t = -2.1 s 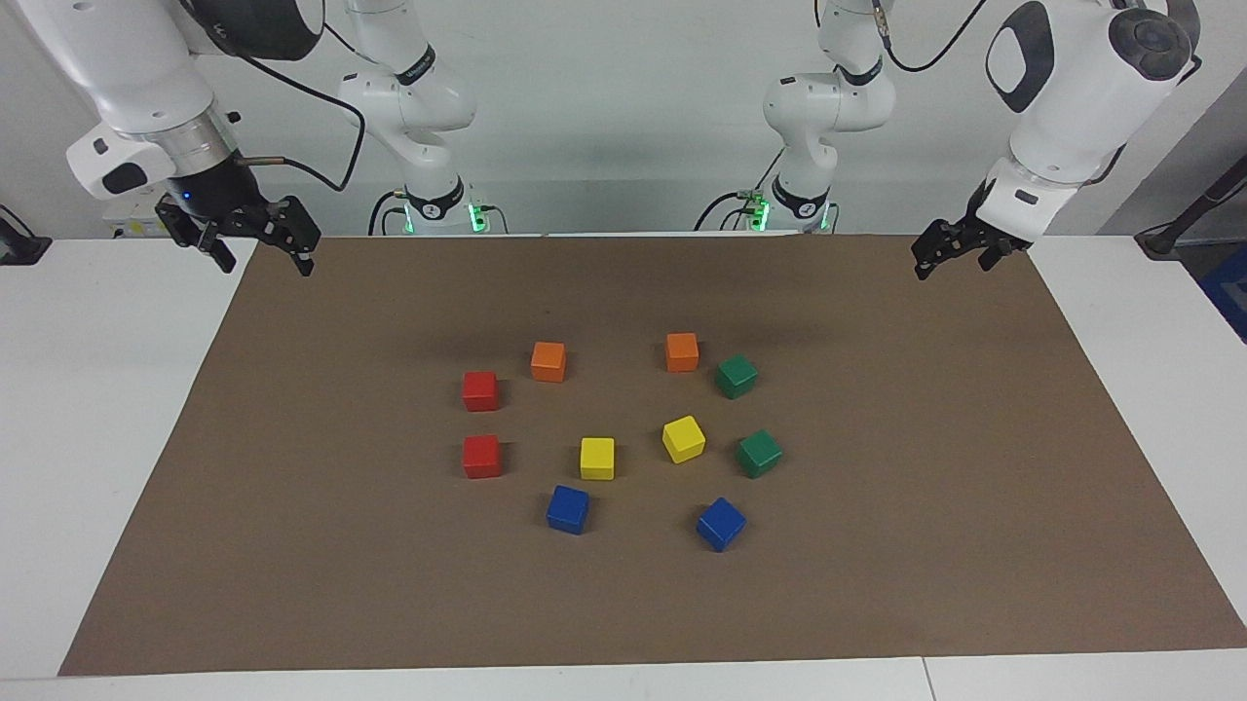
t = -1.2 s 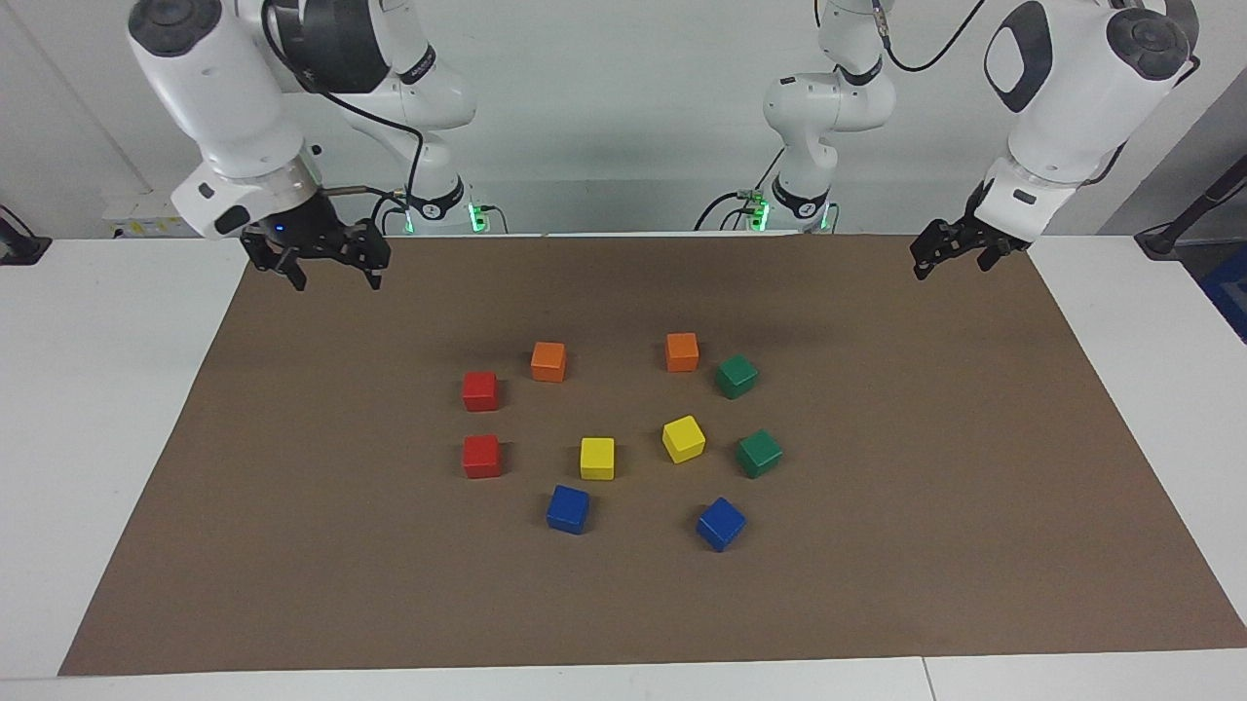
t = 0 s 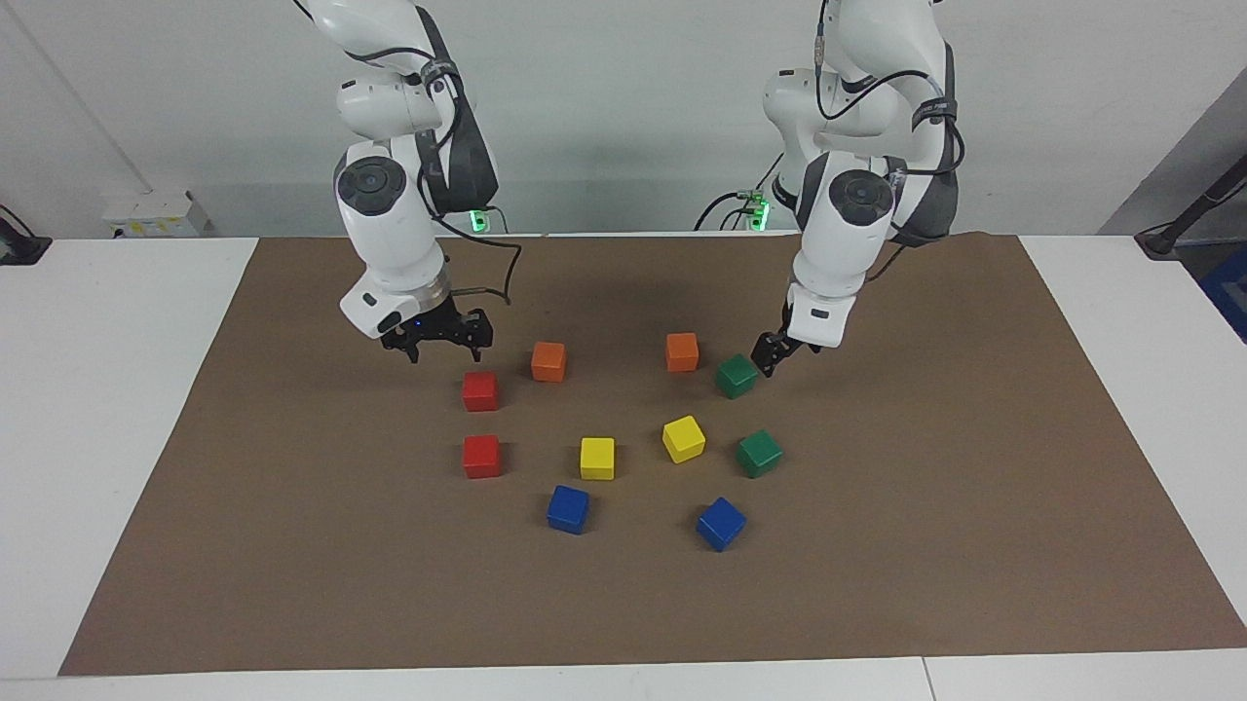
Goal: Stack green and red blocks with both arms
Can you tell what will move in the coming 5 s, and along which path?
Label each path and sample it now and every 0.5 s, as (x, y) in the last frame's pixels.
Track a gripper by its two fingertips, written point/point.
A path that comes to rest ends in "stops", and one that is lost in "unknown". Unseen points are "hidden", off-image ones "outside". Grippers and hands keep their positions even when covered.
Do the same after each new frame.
red block: (481, 391) (481, 391) (481, 391) (481, 391) (482, 391) (484, 392) (469, 397) (386, 415) (374, 413) (362, 412) (353, 411)
green block: (736, 376) (736, 376) (736, 376) (736, 376) (752, 375) (827, 374) (926, 393) (929, 426) stops
robot's left gripper: (769, 374)/(813, 351) (727, 390)/(769, 367) (724, 392)/(765, 370) (715, 393)/(754, 371) (724, 389)/(747, 376) (823, 384)/(850, 375) (919, 399)/(948, 396) (912, 430)/(942, 430) (905, 430)/(935, 430) stops
robot's right gripper: (418, 359)/(475, 358) (438, 370)/(493, 369) (442, 378)/(495, 378) (445, 385)/(498, 384) (449, 390)/(500, 390) (473, 389)/(511, 388) (466, 393)/(497, 394) (370, 411)/(404, 410) (344, 413)/(377, 409) stops

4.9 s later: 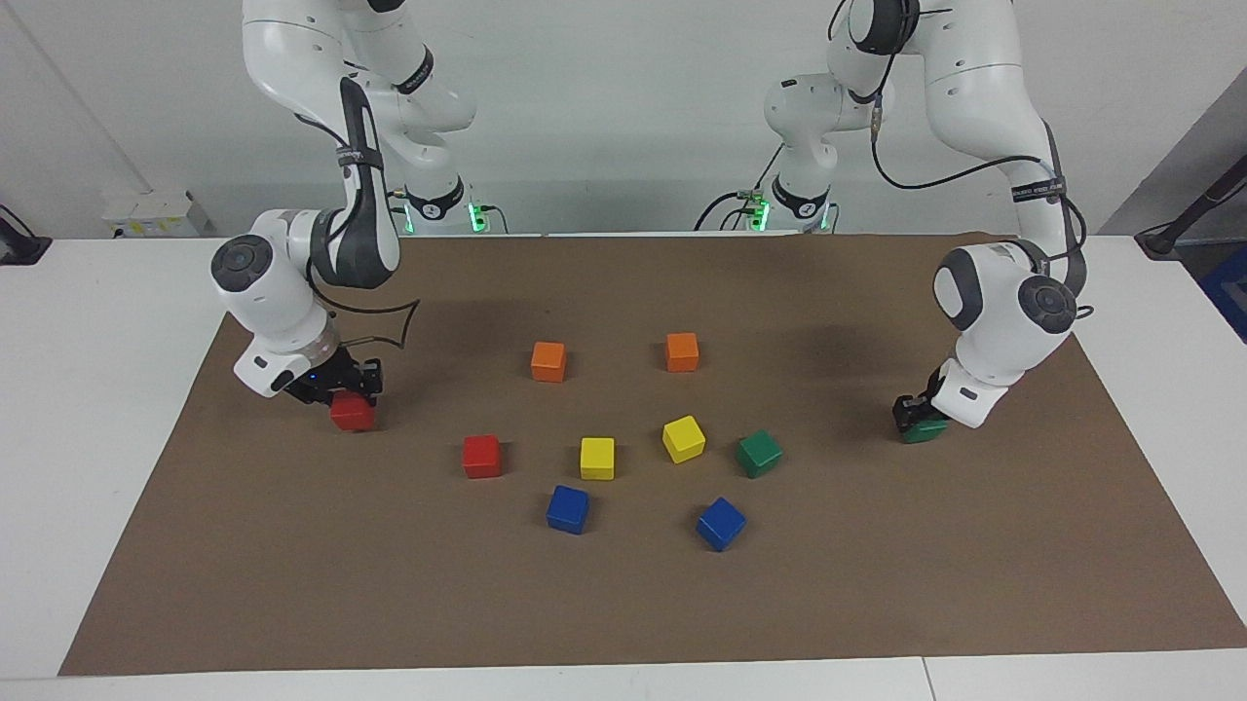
robot's left gripper: (905, 429)/(933, 424) (903, 428)/(930, 423) (898, 428)/(938, 421) (903, 432)/(952, 419) (797, 444)/(844, 422) (748, 457)/(792, 431) (740, 462)/(782, 437) (740, 465)/(782, 440) (738, 467)/(780, 442) stops
robot's right gripper: (339, 407)/(371, 403) (339, 407)/(372, 402) (339, 407)/(371, 403) (337, 407)/(369, 403) (328, 409)/(360, 406) (327, 409)/(359, 405) (308, 406)/(358, 401) (326, 412)/(383, 411) (359, 408)/(422, 405) (430, 420)/(488, 417) (443, 432)/(496, 429)

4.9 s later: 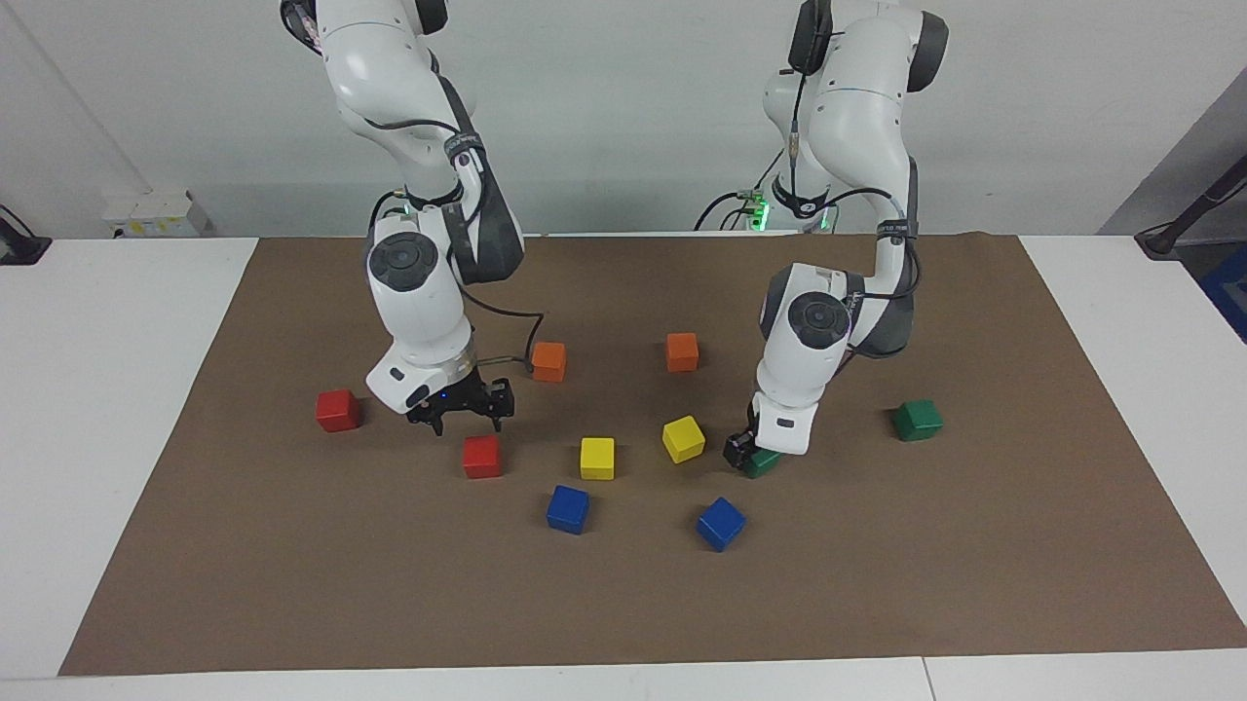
red block: (481, 456) (481, 456) (481, 456) (481, 456) (481, 456) (480, 457) (460, 458) (390, 445) (342, 411) (322, 393) (319, 388)
green block: (760, 454) (846, 426) (919, 402) (946, 394) (940, 399) stops
robot's left gripper: (741, 467)/(773, 445) (790, 446)/(815, 431) (911, 400)/(942, 395) (928, 395)/(959, 394) (916, 401)/(946, 400) (917, 402)/(947, 399) (914, 404)/(943, 402) (914, 405)/(943, 402) (914, 406)/(943, 402) (907, 404)/(956, 399) (930, 370)/(982, 365)
robot's right gripper: (442, 431)/(495, 428) (448, 433)/(500, 430) (451, 435)/(502, 432) (454, 444)/(504, 441) (453, 446)/(505, 443) (454, 454)/(503, 452) (464, 459)/(496, 457) (361, 451)/(396, 448) (330, 410)/(365, 405) (309, 391)/(343, 387) (309, 388)/(342, 384)

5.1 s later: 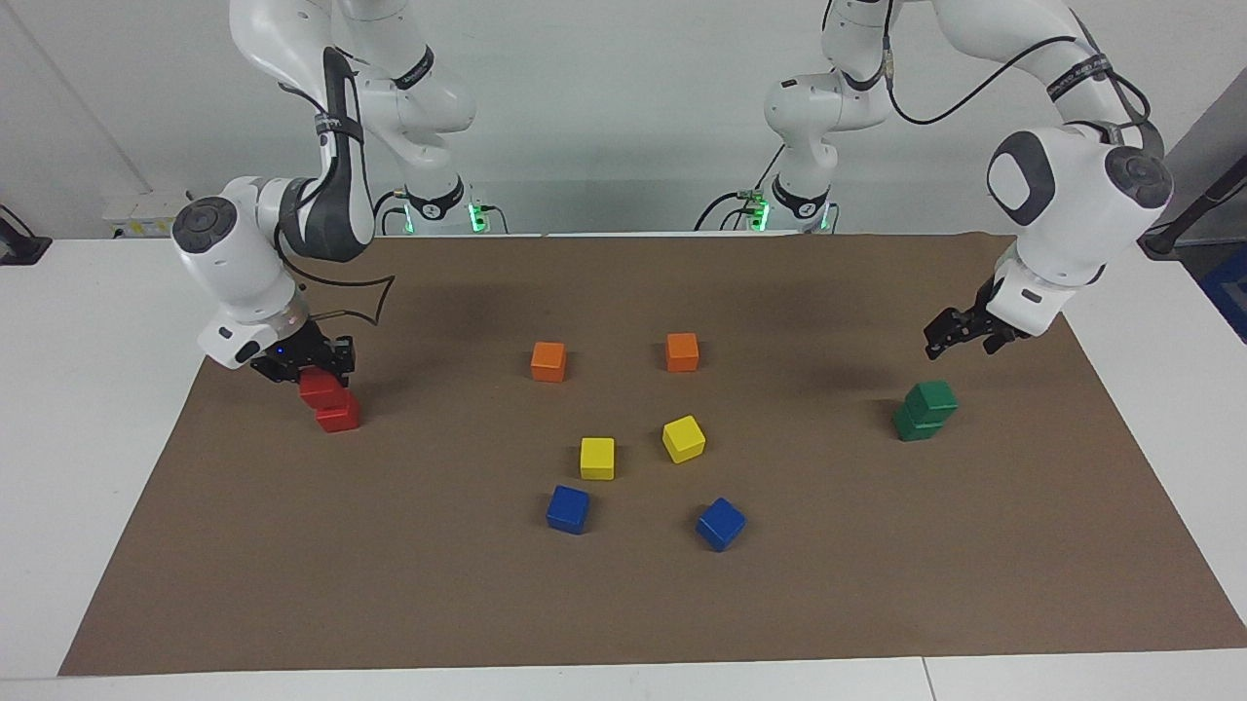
robot's left gripper: (935, 356)/(988, 350) (946, 318)/(1002, 313) (941, 312)/(997, 308) (935, 304)/(992, 300) (936, 297)/(993, 294) (950, 273)/(1011, 271) (933, 270)/(997, 268) stops
robot's right gripper: (310, 388)/(343, 383) (311, 389)/(344, 383) (311, 393)/(344, 387) (312, 393)/(345, 388) (313, 394)/(346, 389) (311, 394)/(344, 388) (311, 394)/(344, 389) (300, 393)/(352, 385) (284, 398)/(344, 391) (268, 337)/(336, 330) (243, 270)/(315, 265)

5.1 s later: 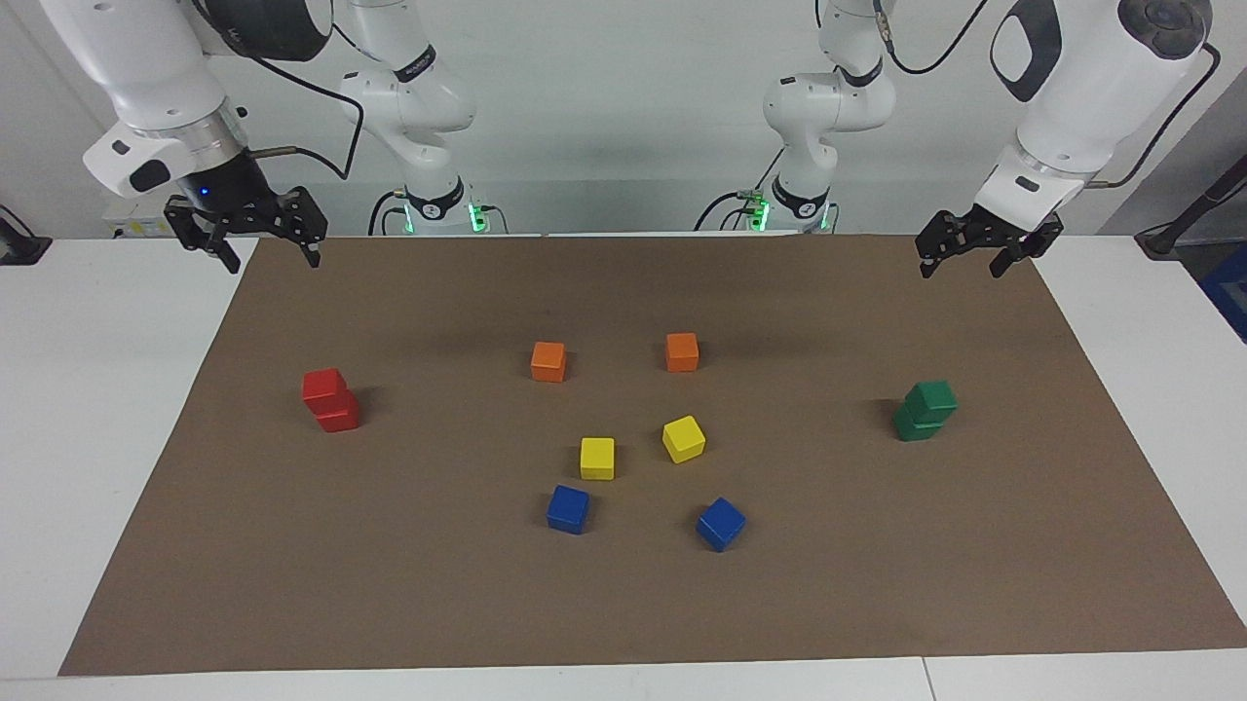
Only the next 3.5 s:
robot's right gripper: (238, 267)/(313, 262) (237, 269)/(310, 264) (222, 264)/(297, 260) (231, 259)/(307, 254) (234, 244)/(307, 239) (235, 242)/(308, 237) (237, 257)/(308, 253) (228, 259)/(300, 256)

